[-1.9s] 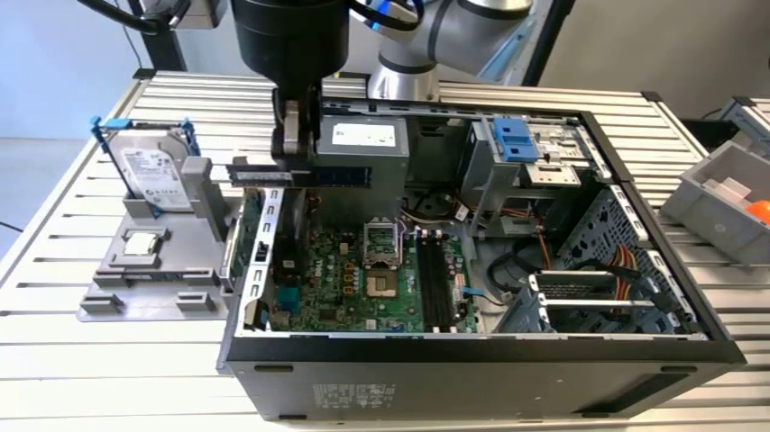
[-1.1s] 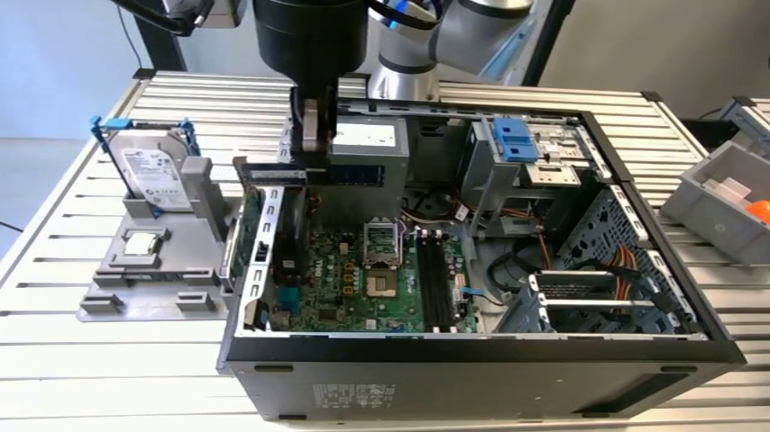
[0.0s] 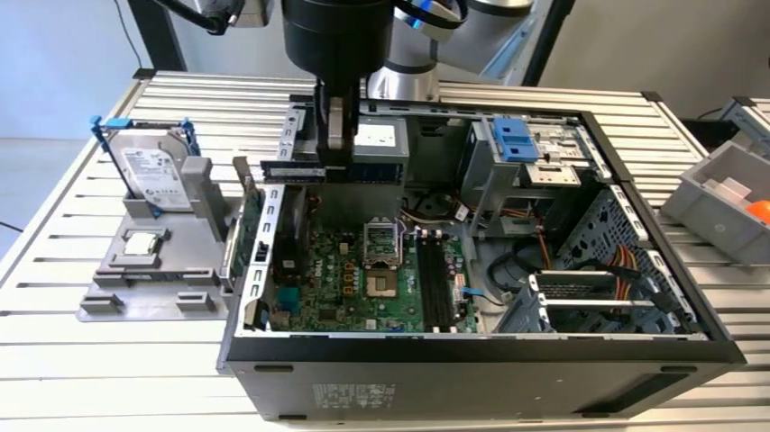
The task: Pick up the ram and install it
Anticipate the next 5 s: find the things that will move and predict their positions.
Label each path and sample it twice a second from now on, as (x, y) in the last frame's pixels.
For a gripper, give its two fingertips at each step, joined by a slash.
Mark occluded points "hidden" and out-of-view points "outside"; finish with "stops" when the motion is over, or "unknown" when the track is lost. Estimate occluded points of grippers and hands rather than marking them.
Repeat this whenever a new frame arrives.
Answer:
RAM stick: (332, 173) (340, 172) (349, 171) (358, 170) (368, 169) (376, 168) (385, 168) (394, 167) (401, 166) (407, 165) (413, 164)
gripper: (339, 176)/(339, 176) (348, 176)/(348, 176) (357, 175)/(357, 175) (366, 174)/(366, 174) (375, 173)/(375, 173) (384, 173)/(384, 173) (392, 172)/(392, 172) (400, 171)/(400, 171) (407, 170)/(407, 170) (414, 169)/(414, 169) (424, 167)/(424, 167)

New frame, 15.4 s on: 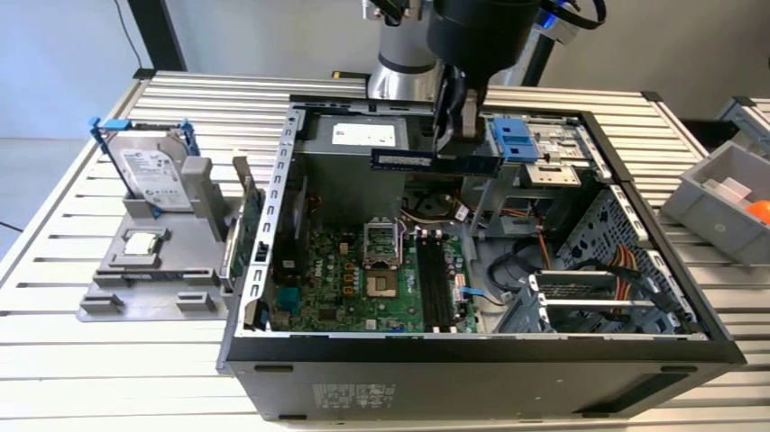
RAM stick: (436, 163) (452, 163) (464, 163) (469, 164) stops
gripper: (440, 167)/(440, 167) (456, 168)/(456, 168) (472, 168)/(472, 168) stops

